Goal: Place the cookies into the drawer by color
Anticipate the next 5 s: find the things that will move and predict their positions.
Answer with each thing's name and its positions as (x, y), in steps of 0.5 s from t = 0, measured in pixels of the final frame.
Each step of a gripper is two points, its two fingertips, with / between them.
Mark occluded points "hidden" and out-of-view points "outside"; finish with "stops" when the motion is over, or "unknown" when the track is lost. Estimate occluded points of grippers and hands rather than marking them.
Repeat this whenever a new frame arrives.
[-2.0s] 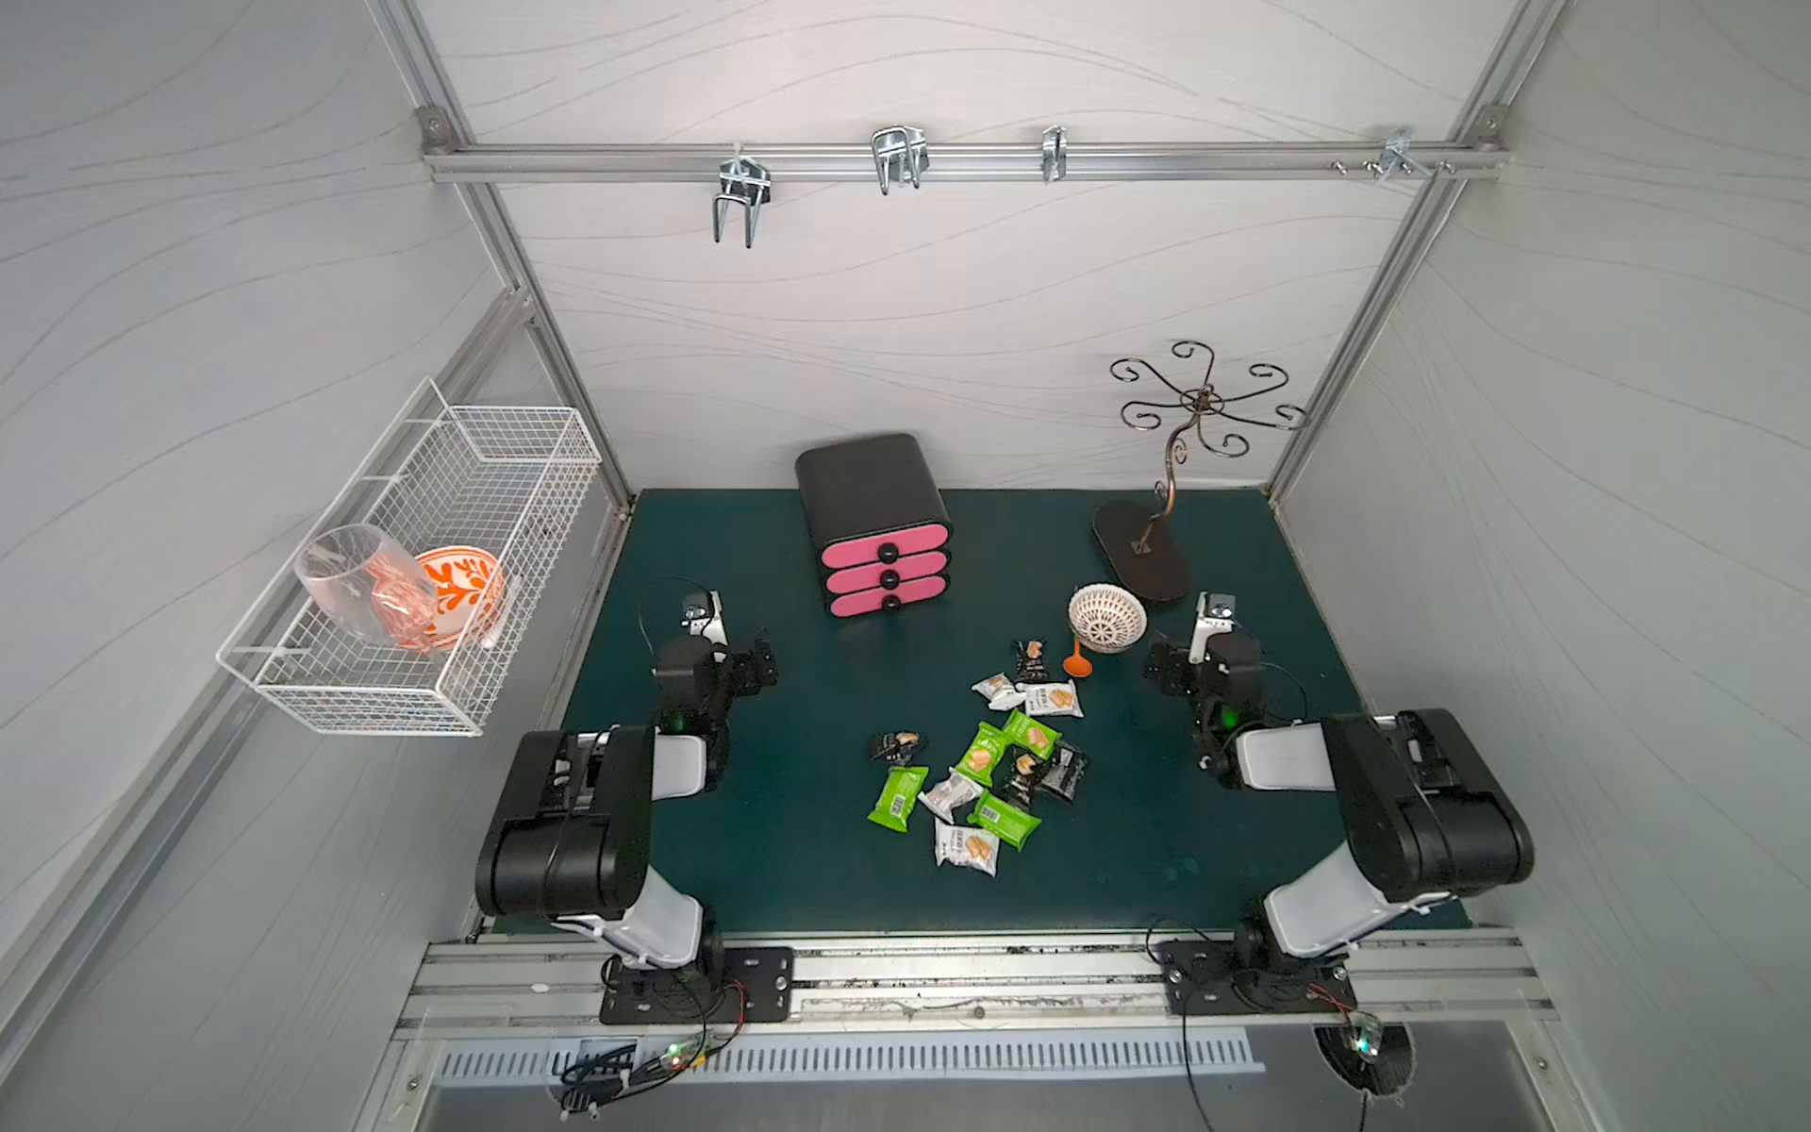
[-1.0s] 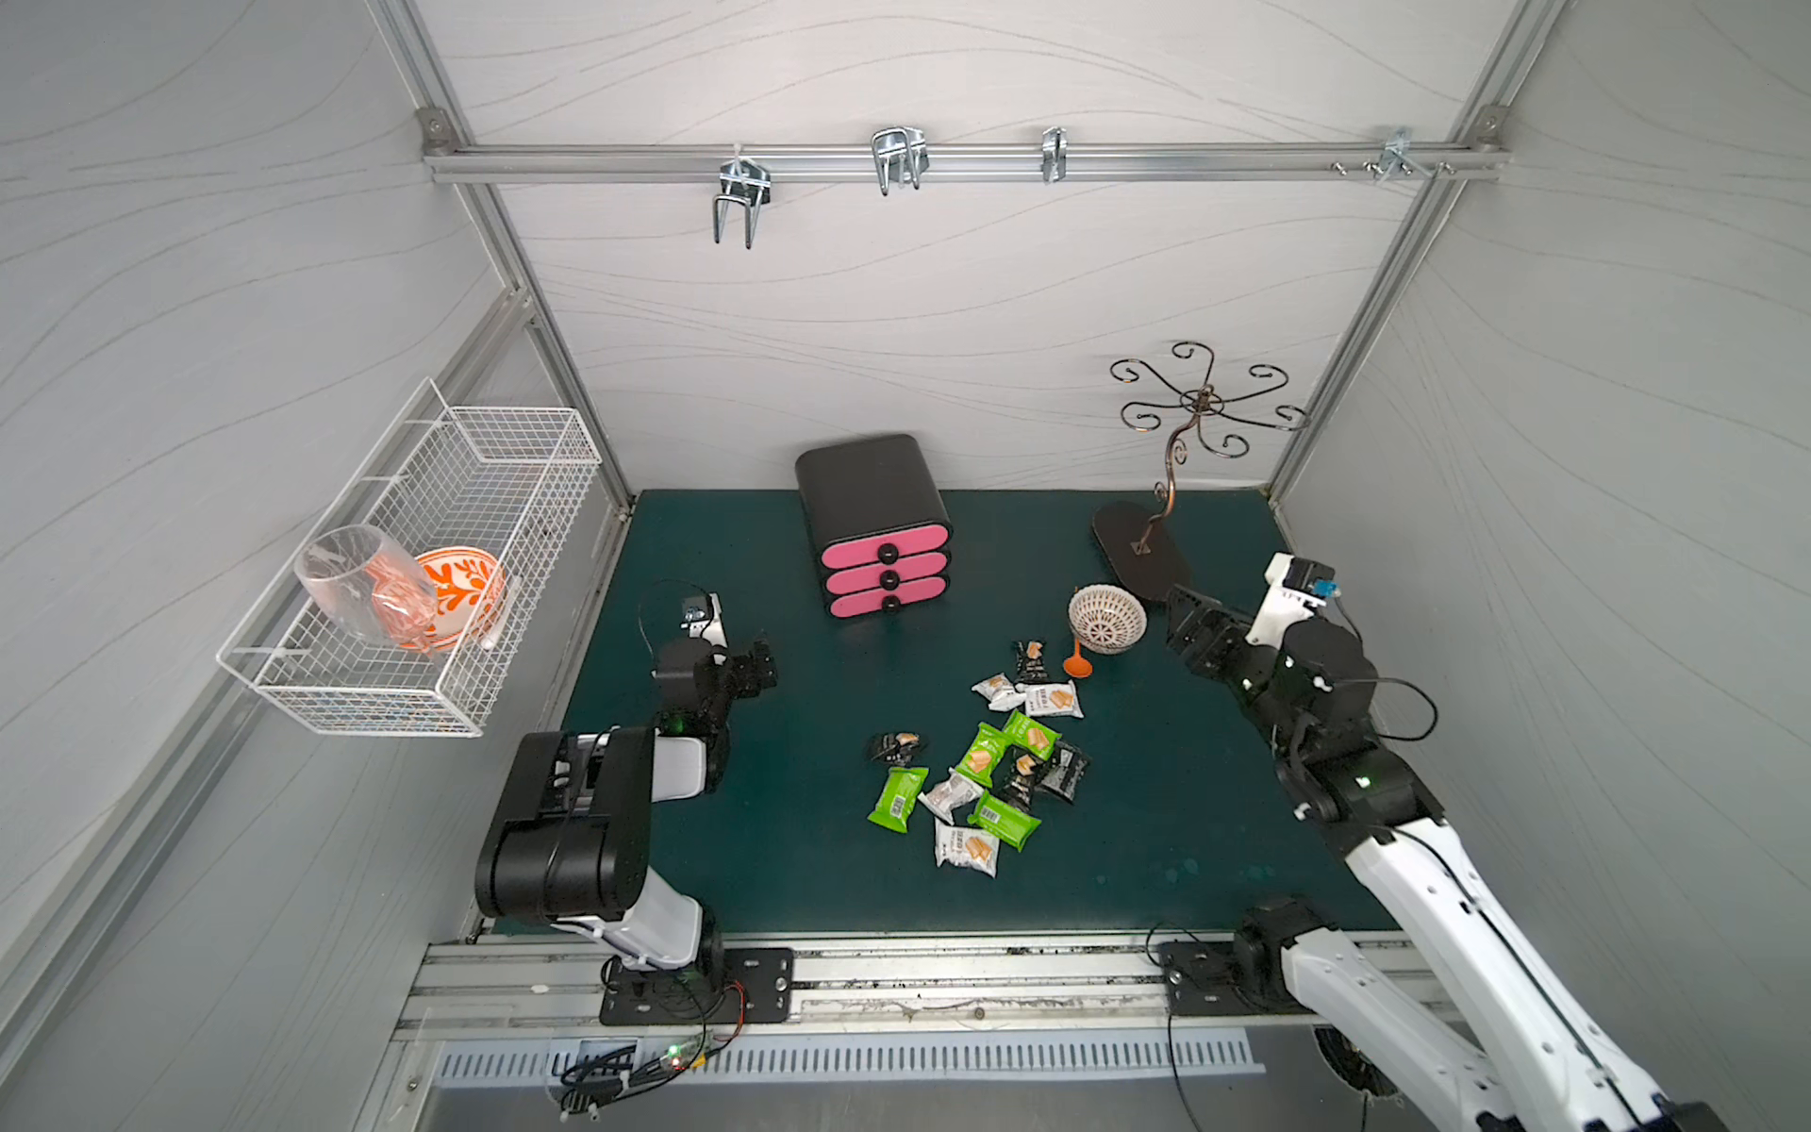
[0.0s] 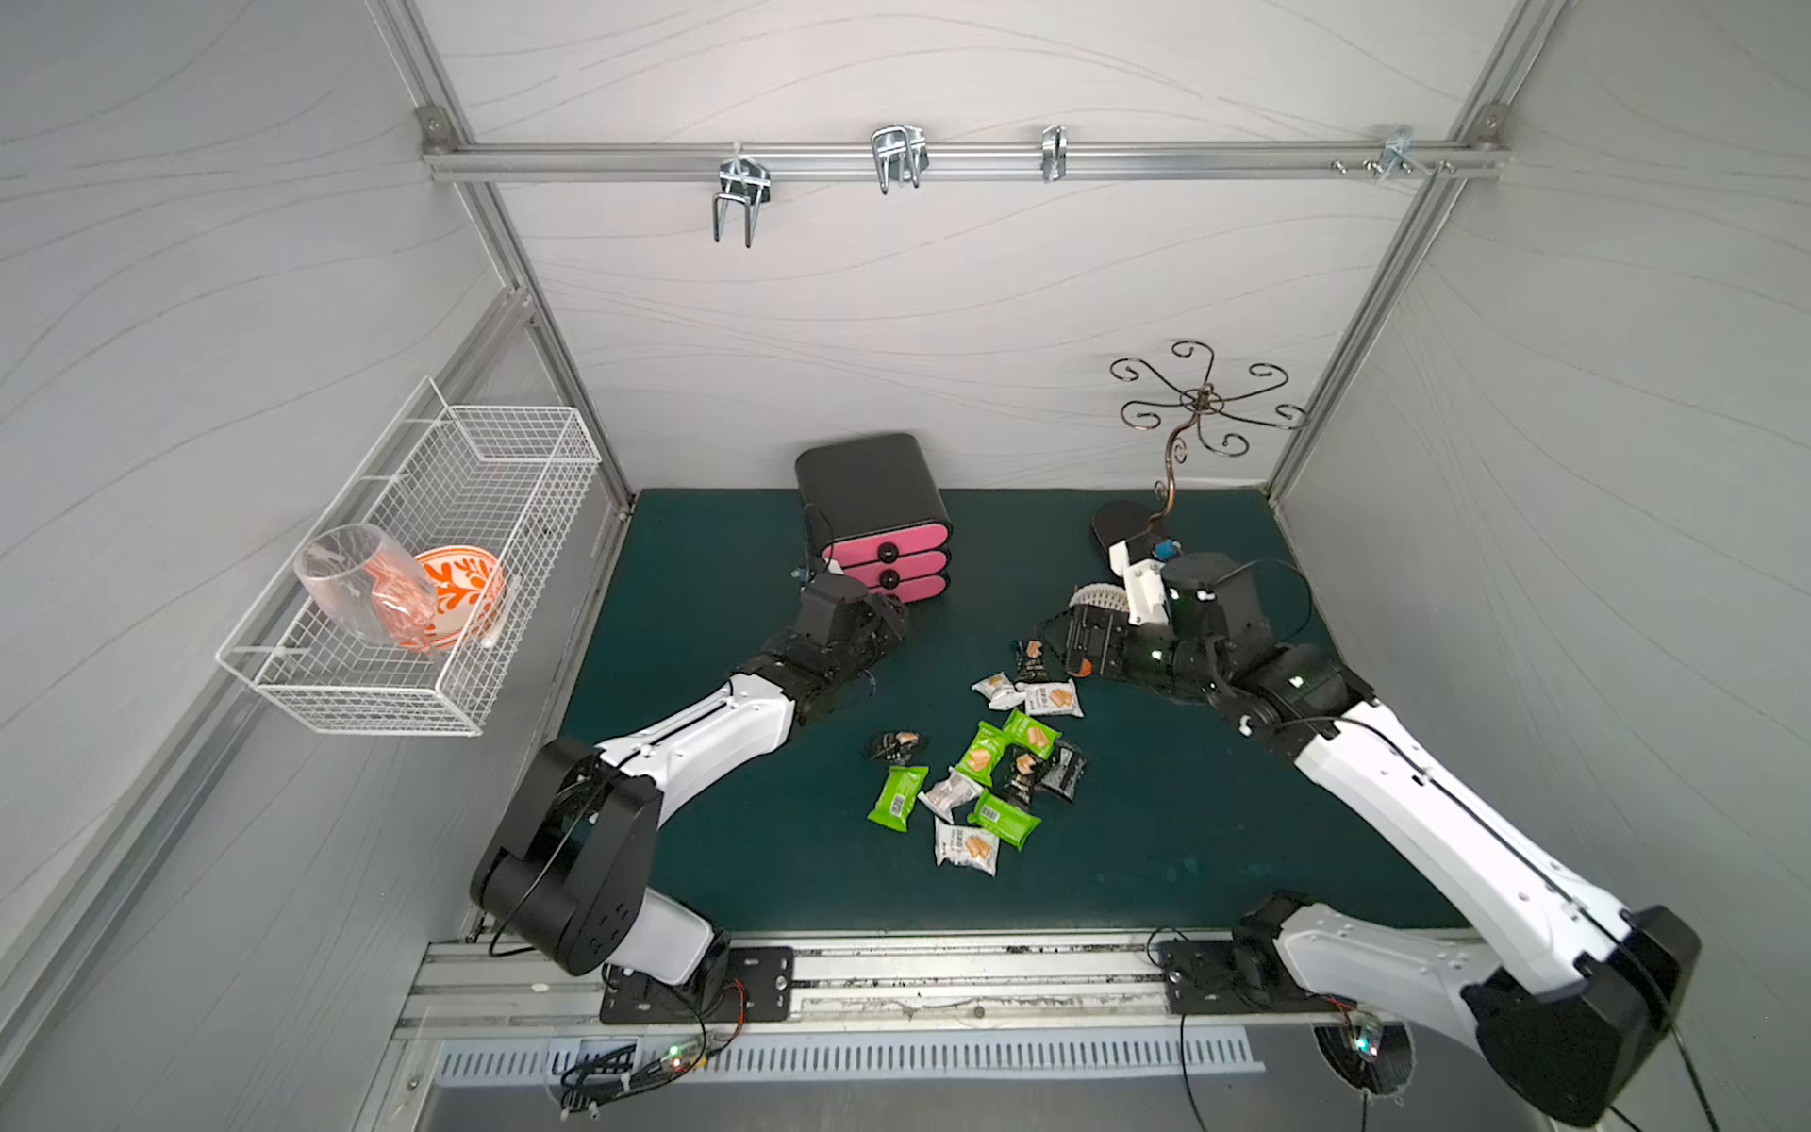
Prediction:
pink top drawer: (874, 509) (874, 509) (874, 509) (874, 509) (874, 509) (874, 514) (874, 540) (879, 568) stops
left gripper: (883, 608)/(905, 625) (885, 561)/(914, 570) (881, 554)/(909, 559) (883, 552)/(903, 555) (883, 552)/(898, 555) (880, 559)/(894, 562) (880, 583)/(894, 586) (885, 613)/(899, 616) (883, 624)/(902, 627) (890, 723)/(930, 721) (891, 761)/(925, 758)

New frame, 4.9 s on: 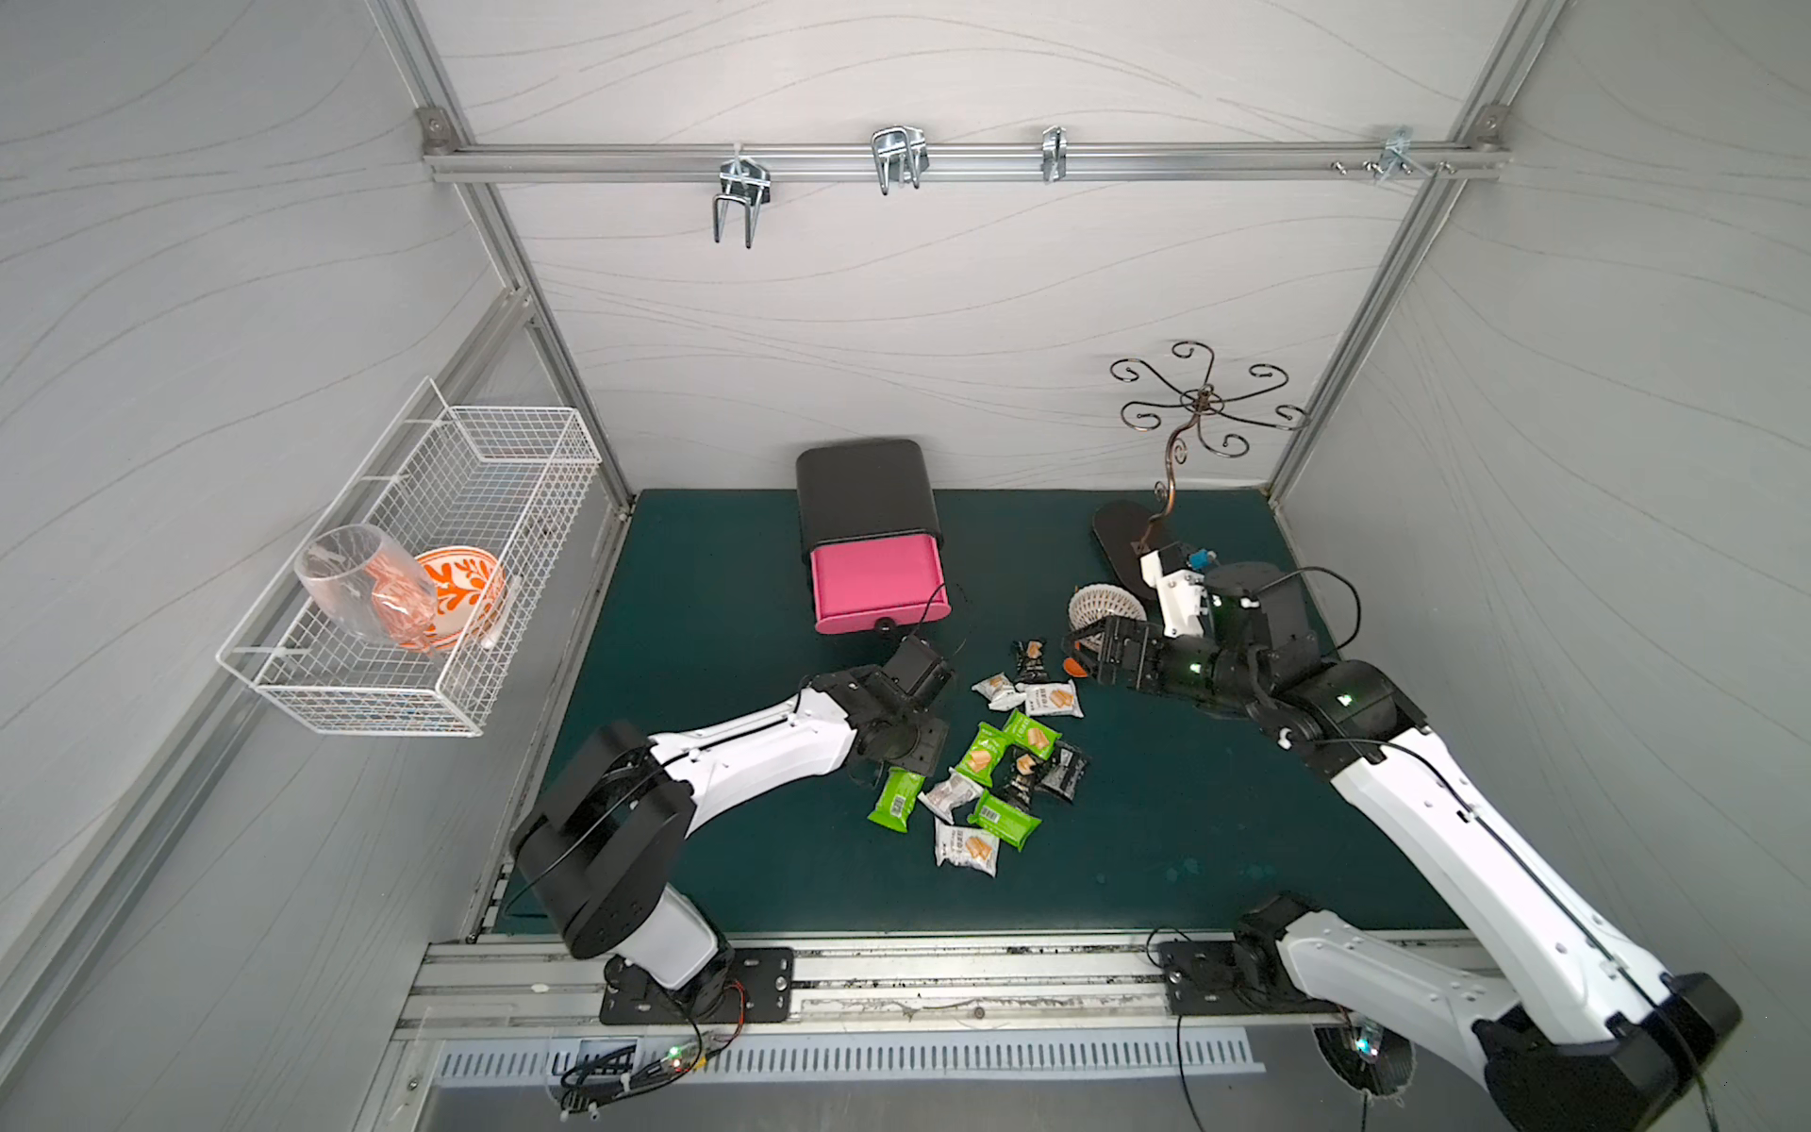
black cookie packet: hidden hidden hidden (883, 710) hidden hidden hidden (877, 595) (891, 596) stops
left gripper: (891, 761)/(928, 758) (888, 761)/(917, 758) (891, 756)/(911, 753) (883, 699)/(905, 696) (867, 628)/(888, 627) (858, 588)/(878, 588) (852, 595)/(881, 595) (846, 617)/(888, 615) (931, 702)/(969, 705) (991, 761)/(1024, 758) (1006, 781)/(1035, 770)
right gripper: (1070, 659)/(1081, 623) (1070, 659)/(1081, 623) (1070, 659)/(1081, 623) (1070, 659)/(1081, 623) (1070, 659)/(1081, 623) (1070, 659)/(1081, 623) (1070, 659)/(1081, 623) (1074, 660)/(1086, 624) (1098, 666)/(1110, 629) (1115, 672)/(1126, 632) (1115, 676)/(1126, 637)

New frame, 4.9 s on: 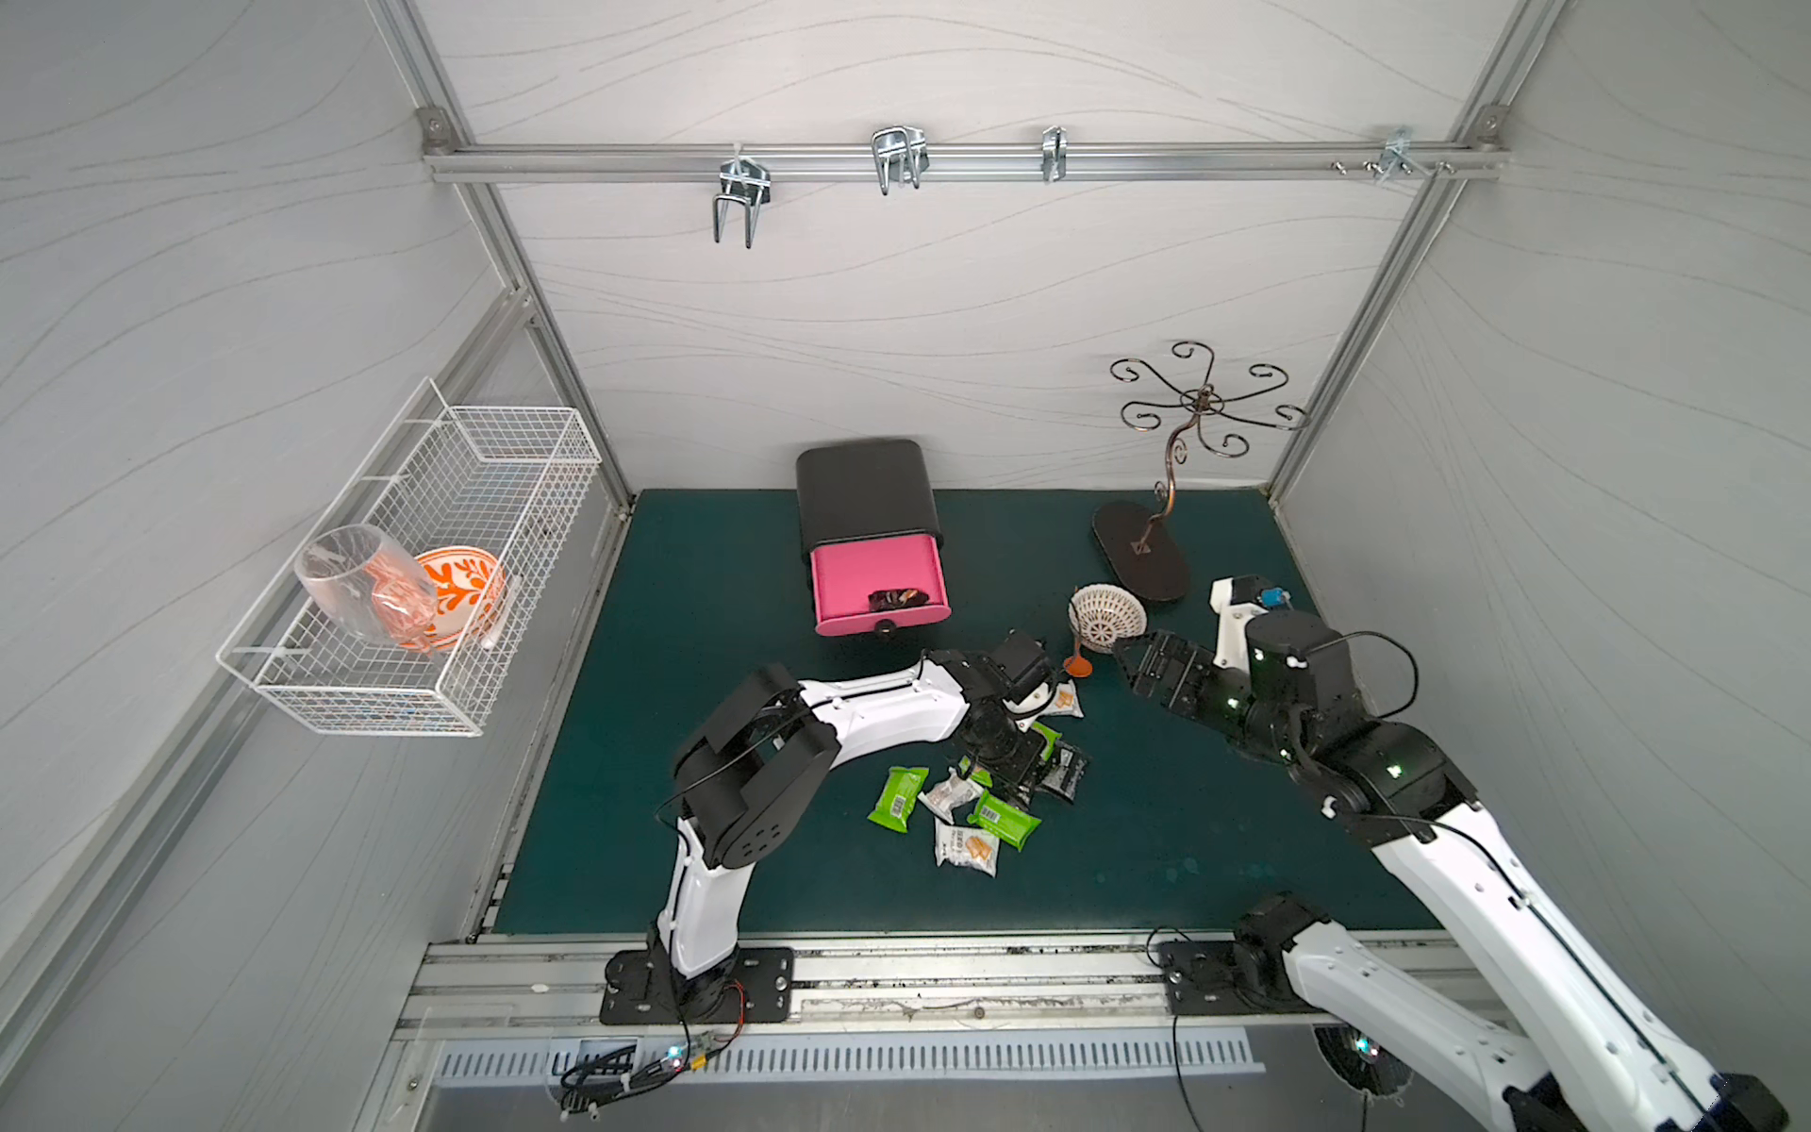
black cookie packet: (1022, 775) (1022, 775) (1034, 731) hidden hidden hidden hidden hidden hidden hidden (897, 580)
left gripper: (1005, 781)/(1036, 770) (1013, 781)/(1033, 773) (1026, 734)/(1045, 728) (945, 635)/(965, 632) (863, 586)/(883, 586) (838, 594)/(857, 594) (840, 591)/(860, 591) (838, 589)/(857, 589) (863, 593)/(888, 591) (889, 596)/(919, 594) (1024, 734)/(1060, 721)
right gripper: (1115, 676)/(1126, 637) (1115, 676)/(1126, 637) (1115, 676)/(1126, 637) (1117, 675)/(1128, 635) (1118, 674)/(1129, 634) (1112, 665)/(1126, 625) (1104, 657)/(1115, 620) (1104, 657)/(1115, 620) (1105, 657)/(1116, 620) (1106, 657)/(1117, 620) (1164, 654)/(1175, 613)

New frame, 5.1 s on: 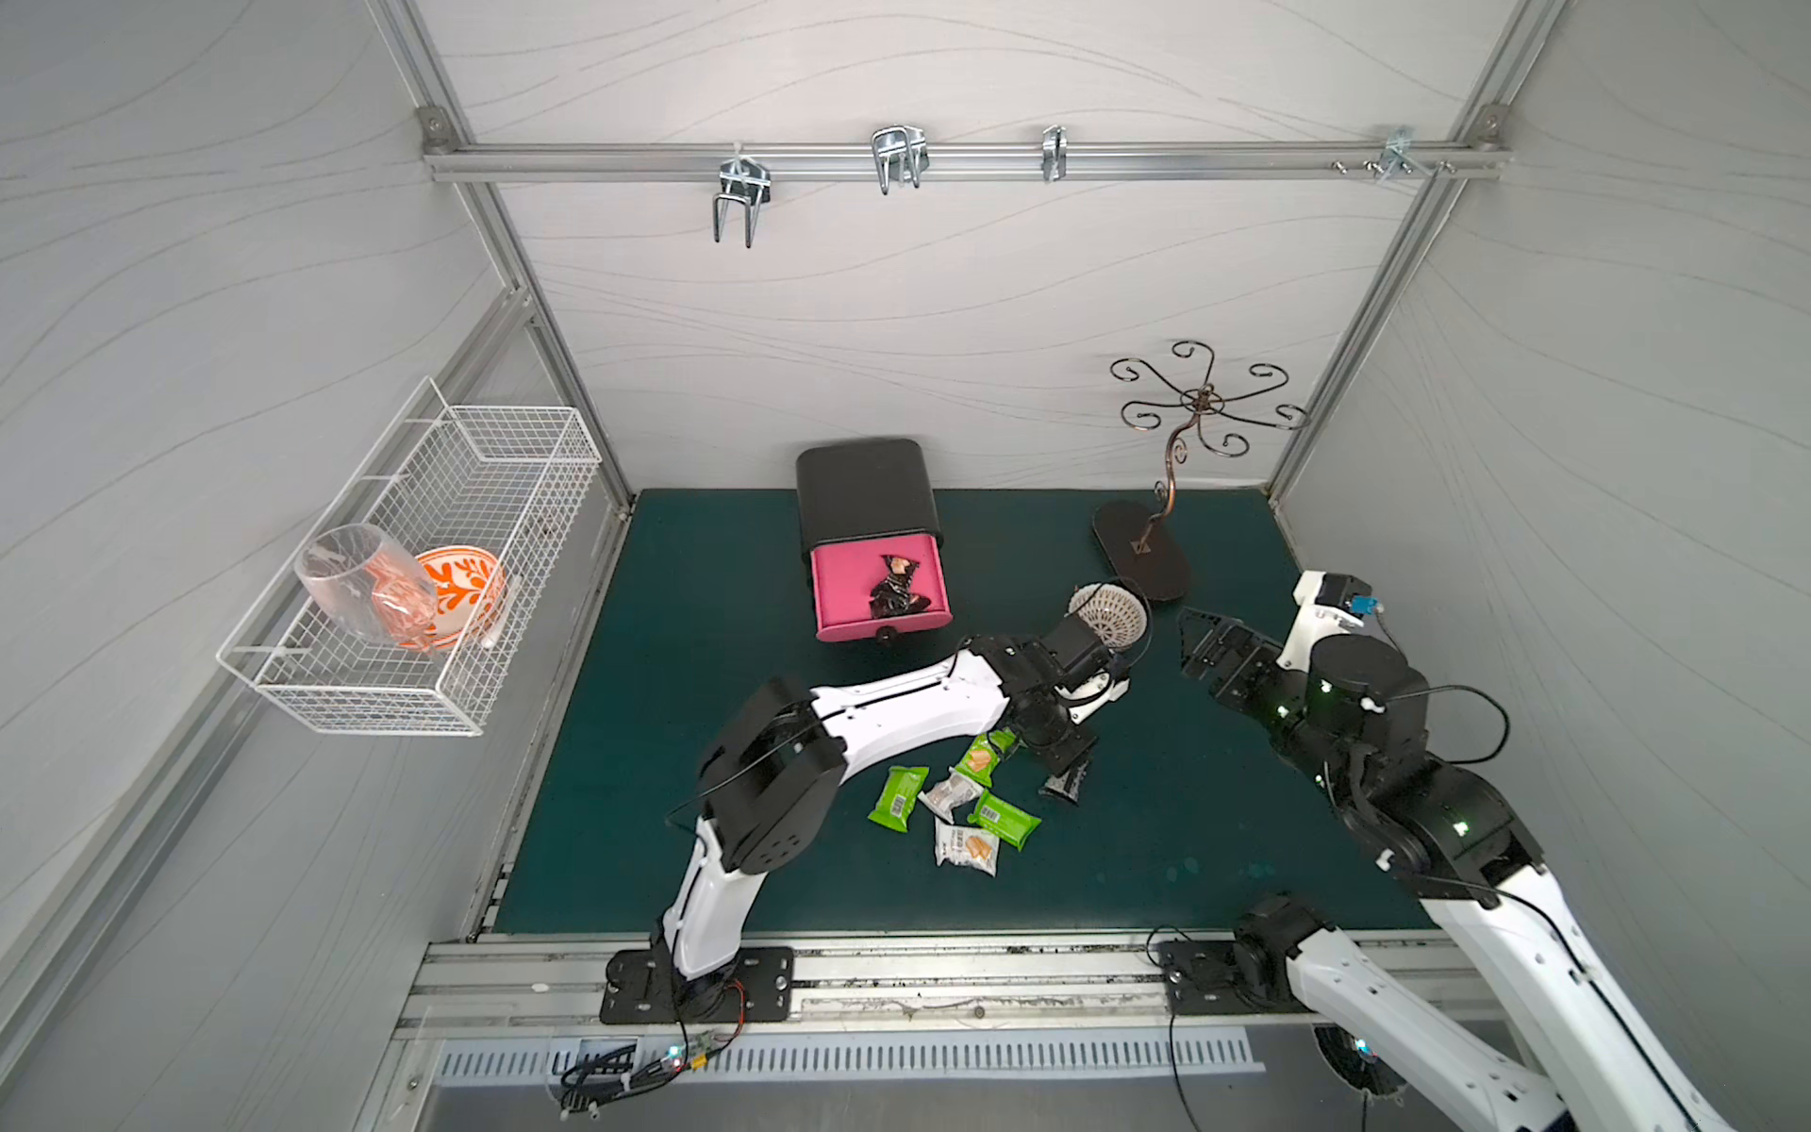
black cookie packet: (1064, 773) (1064, 773) (1064, 771) hidden hidden hidden (851, 614) stops
left gripper: (1050, 770)/(1087, 753) (1054, 780)/(1089, 770) (1059, 782)/(1084, 774) (1059, 738)/(1079, 729) (1012, 633)/(1032, 630) (912, 622)/(932, 621) (859, 620)/(886, 619) (848, 617)/(890, 613) (946, 631)/(990, 629) (1020, 651)/(1062, 650) (1020, 669)/(1057, 666)
right gripper: (1180, 654)/(1191, 611) (1171, 656)/(1185, 613) (1167, 658)/(1181, 616) (1166, 661)/(1180, 619) (1162, 668)/(1176, 628) (1147, 668)/(1159, 628) (1137, 668)/(1149, 628) (1137, 668)/(1149, 628) (1139, 669)/(1150, 630) stops

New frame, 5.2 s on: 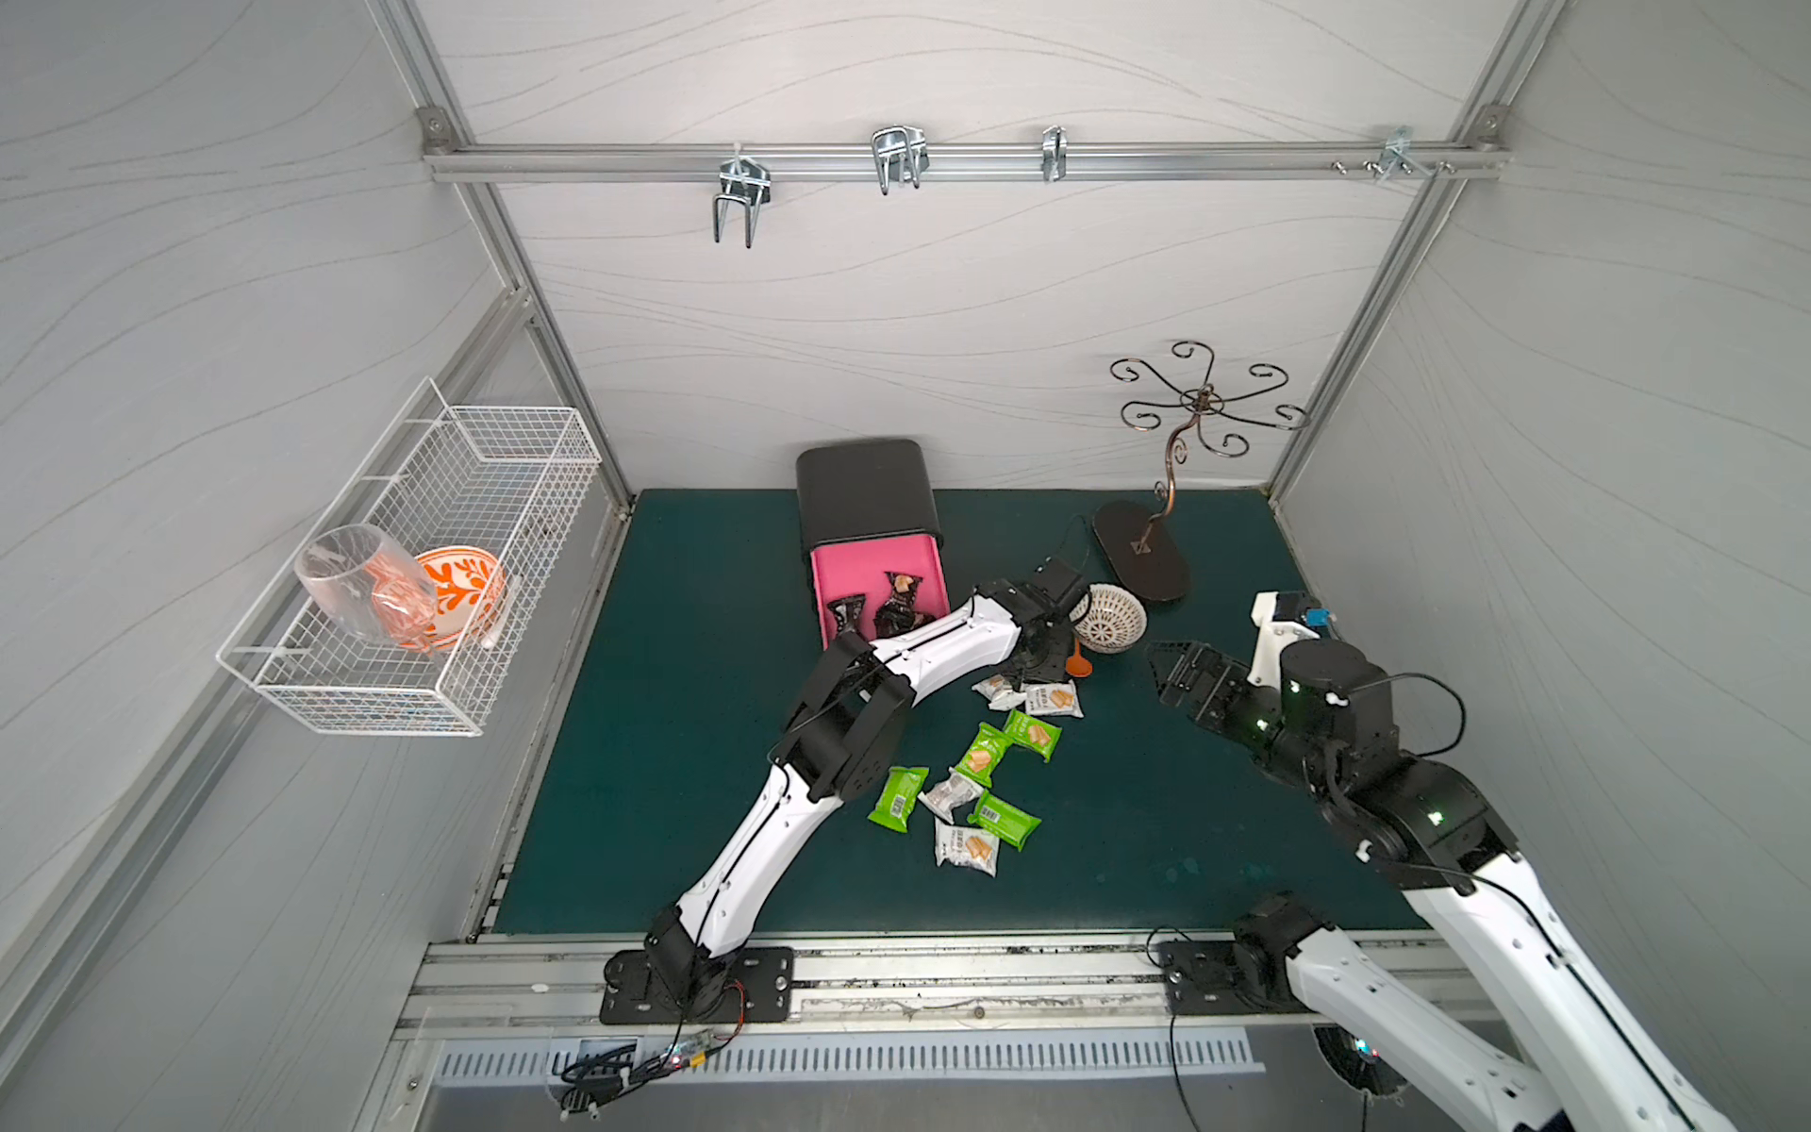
black cookie packet: (1030, 659) (1030, 665) hidden hidden hidden hidden hidden (871, 574) stops
left gripper: (1022, 674)/(1055, 671) (1024, 674)/(1045, 673) (1027, 640)/(1047, 640) (990, 598)/(1010, 598) (913, 576)/(932, 576) (885, 586)/(905, 586) (881, 589)/(906, 589) (861, 593)/(901, 591) (829, 640)/(852, 620) (865, 658)/(885, 659) (903, 662)/(920, 686)

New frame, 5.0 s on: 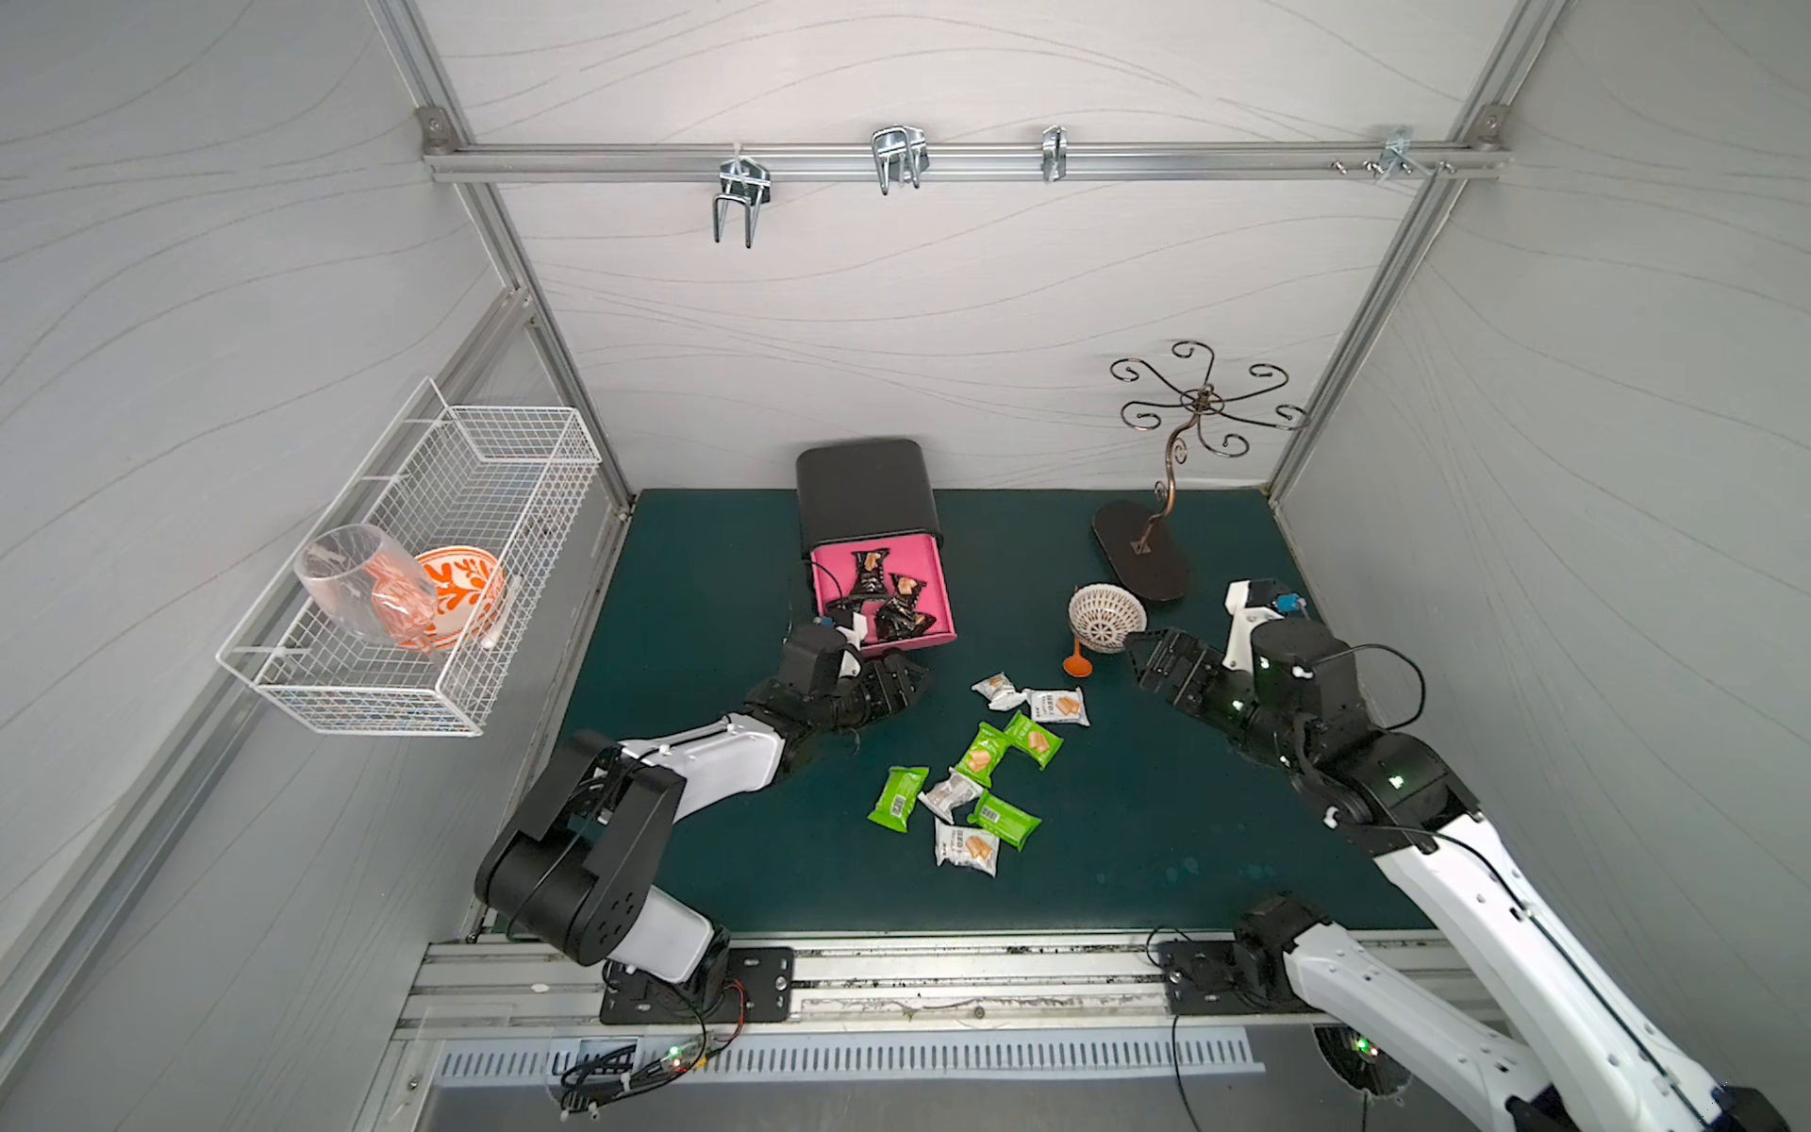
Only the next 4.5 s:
pink top drawer: (883, 597) (883, 595) (883, 589) (883, 577) (877, 546) (874, 529) (874, 527) (871, 516) stops
black cookie packet: (905, 623) (905, 621) (906, 612) (908, 591) (899, 566) (894, 551) (891, 549) hidden hidden hidden
black cookie packet: (903, 597) (903, 595) (903, 589) (903, 574) (893, 550) (888, 541) (888, 541) hidden hidden hidden
black cookie packet: (846, 620) (846, 618) (846, 610) (846, 591) (840, 566) (835, 552) (835, 552) hidden hidden hidden
left gripper: (905, 662)/(923, 688) (900, 648)/(916, 672) (899, 630)/(914, 653) (903, 606)/(920, 628) (891, 572)/(906, 595) (867, 565)/(881, 589) (839, 582)/(853, 610) (847, 564)/(858, 589) (852, 563)/(861, 585) (857, 597)/(866, 620)

